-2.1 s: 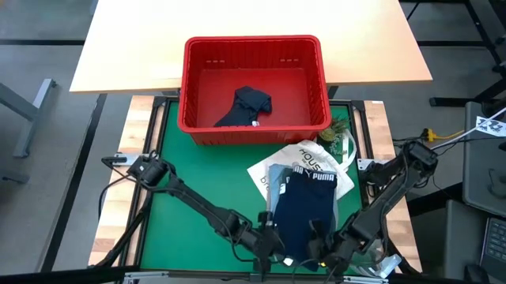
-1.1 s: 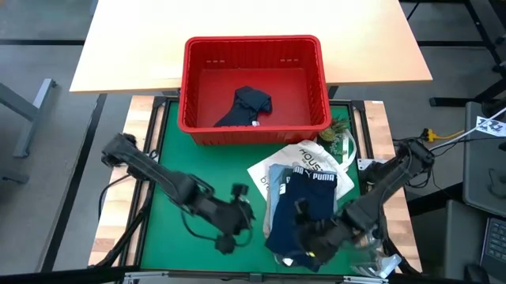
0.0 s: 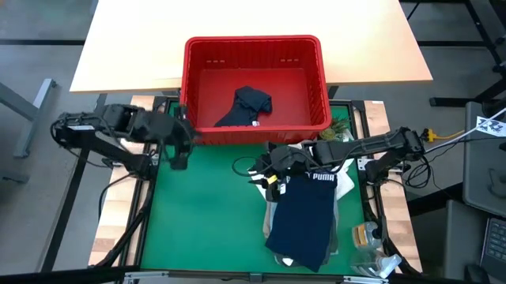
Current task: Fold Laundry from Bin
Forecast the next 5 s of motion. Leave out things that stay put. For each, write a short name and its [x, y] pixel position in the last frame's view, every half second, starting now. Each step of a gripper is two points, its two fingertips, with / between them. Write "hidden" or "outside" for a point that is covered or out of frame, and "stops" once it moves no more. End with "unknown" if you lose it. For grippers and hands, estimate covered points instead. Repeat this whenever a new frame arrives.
dark blue boxer shorts: [245, 109] [245, 109] [245, 109] [245, 109] [246, 109] [247, 110] [247, 110] [247, 109] [245, 107] [242, 101] [238, 100]
robot's left gripper: [207, 140]/[207, 147] [222, 99]/[225, 106] [244, 86]/[249, 96] [239, 95]/[244, 101] [239, 113]/[244, 118] [237, 119]/[242, 123] [239, 119]/[242, 121] [240, 117]/[240, 117] [241, 107]/[241, 107] [239, 87]/[240, 87] [233, 79]/[233, 79]
robot's right gripper: [249, 182]/[249, 171] [248, 181]/[248, 171] [249, 182]/[248, 172] [249, 183]/[249, 172] [249, 183]/[249, 172] [250, 183]/[249, 172] [250, 183]/[249, 172] [250, 183]/[250, 172] [263, 180]/[263, 169] [268, 174]/[268, 163] [271, 148]/[275, 138]

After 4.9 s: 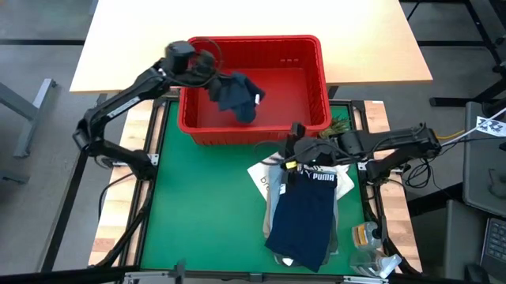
dark blue boxer shorts: [240, 96] [231, 114] [236, 136] [232, 151] [232, 151] [231, 158] [238, 173] [255, 200] stops
robot's left gripper: [236, 80]/[236, 80] [225, 92]/[225, 92] [228, 115]/[228, 115] [228, 132]/[228, 132] [230, 136]/[230, 136] [230, 143]/[230, 144] [227, 142]/[226, 148] [211, 163]/[210, 170] [210, 203]/[211, 208] [217, 206]/[218, 212] [225, 213]/[228, 219]
robot's right gripper: [270, 158]/[272, 147] [266, 125]/[272, 115] [256, 131]/[259, 121] [252, 152]/[252, 142] [248, 154]/[250, 145] [245, 154]/[247, 148] [250, 172]/[250, 172] [257, 185]/[258, 185] stops

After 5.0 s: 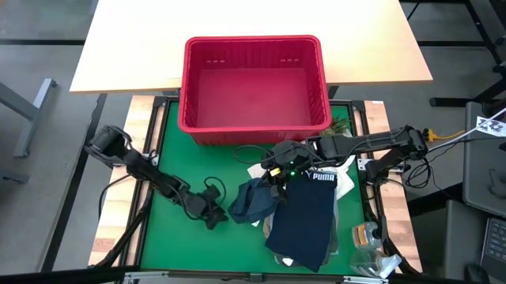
dark blue boxer shorts: [254, 200] [254, 200] [251, 203] [250, 201] [250, 203] [237, 209] [236, 210] [236, 212] [236, 215] [236, 218] [223, 209]
robot's left gripper: [225, 213]/[228, 219] [234, 210]/[237, 217] [235, 222]/[235, 223] [207, 227]/[207, 227] [204, 214]/[204, 214] [200, 217]/[200, 217] [200, 216]/[200, 216] [201, 216]/[201, 216] [201, 216]/[201, 216] [201, 215]/[201, 216] [195, 221]/[195, 221]
robot's right gripper: [257, 185]/[257, 184] [257, 185]/[257, 184] [257, 185]/[257, 184] [272, 190]/[272, 189] [277, 188]/[277, 187] [268, 183]/[272, 176] [234, 189]/[234, 181] [230, 193]/[231, 185] [233, 187]/[236, 179] [233, 200]/[233, 197] [228, 205]/[228, 204]

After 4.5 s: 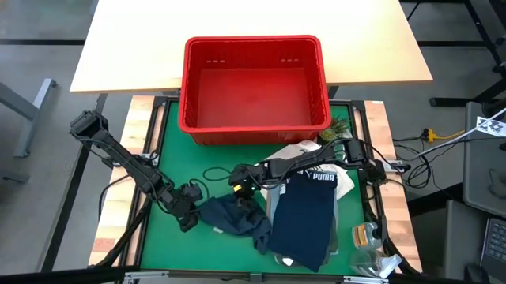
dark blue boxer shorts: [236, 218] [223, 209] [211, 201] [203, 204] [204, 233] [210, 236] [213, 226] [217, 216] [221, 206] [221, 199] [221, 198]
robot's left gripper: [201, 215]/[201, 216] [195, 221]/[195, 221] [179, 196]/[179, 196] [171, 204]/[171, 204] [163, 238]/[163, 238] [170, 233]/[170, 233] [179, 207]/[179, 207] [185, 191]/[185, 191] [187, 184]/[187, 185] [186, 180]/[189, 185] [187, 182]/[190, 188]
robot's right gripper: [233, 200]/[233, 197] [228, 205]/[228, 204] [220, 191]/[220, 191] [226, 198]/[225, 197] [235, 230]/[235, 230] [239, 214]/[239, 214] [243, 191]/[243, 191] [245, 174]/[245, 174] [243, 162]/[243, 161] [243, 157]/[244, 155] [243, 160]/[246, 152]

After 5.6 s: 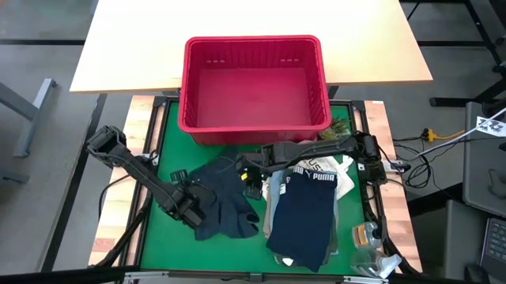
dark blue boxer shorts: [220, 194] [219, 193] [219, 193] [215, 200] [210, 211] stops
robot's left gripper: [191, 190]/[193, 196] [208, 220]/[209, 227] [209, 228]/[211, 234] [197, 238]/[197, 245] [186, 246]/[186, 253] [191, 245]/[192, 252] [198, 238]/[199, 245] [194, 223]/[196, 229] [193, 224]/[195, 230] [196, 223]/[198, 229] [188, 218]/[191, 223]
robot's right gripper: [248, 183]/[250, 175] [249, 210]/[250, 201] [238, 227]/[238, 217] [251, 227]/[251, 218] [256, 238]/[255, 229] [239, 221]/[238, 211] [249, 218]/[249, 208] [254, 215]/[254, 206] [247, 235]/[246, 225] [247, 249]/[246, 239] [254, 247]/[253, 237]

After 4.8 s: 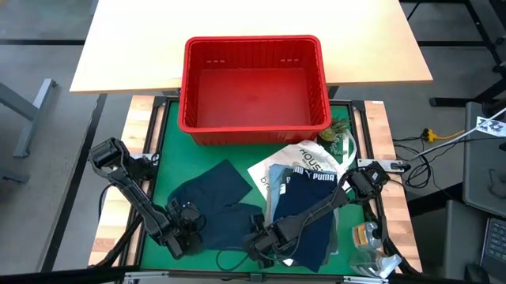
robot's left gripper: [192, 219]/[196, 225] [187, 220]/[190, 225] [189, 232]/[193, 237] [190, 245]/[192, 251] [189, 260]/[191, 267] [191, 259]/[192, 266] [191, 256]/[193, 268] [192, 256]/[193, 268] [189, 259]/[188, 272] [189, 256]/[188, 268] [189, 263]/[189, 264]
robot's right gripper: [251, 247]/[250, 237] [255, 251]/[253, 241] [250, 258]/[247, 247] [254, 260]/[251, 250] [253, 255]/[251, 245] [253, 255]/[251, 245] [253, 255]/[251, 245] [253, 257]/[251, 248] [253, 258]/[251, 248] [254, 257]/[252, 247] [254, 249]/[253, 248]

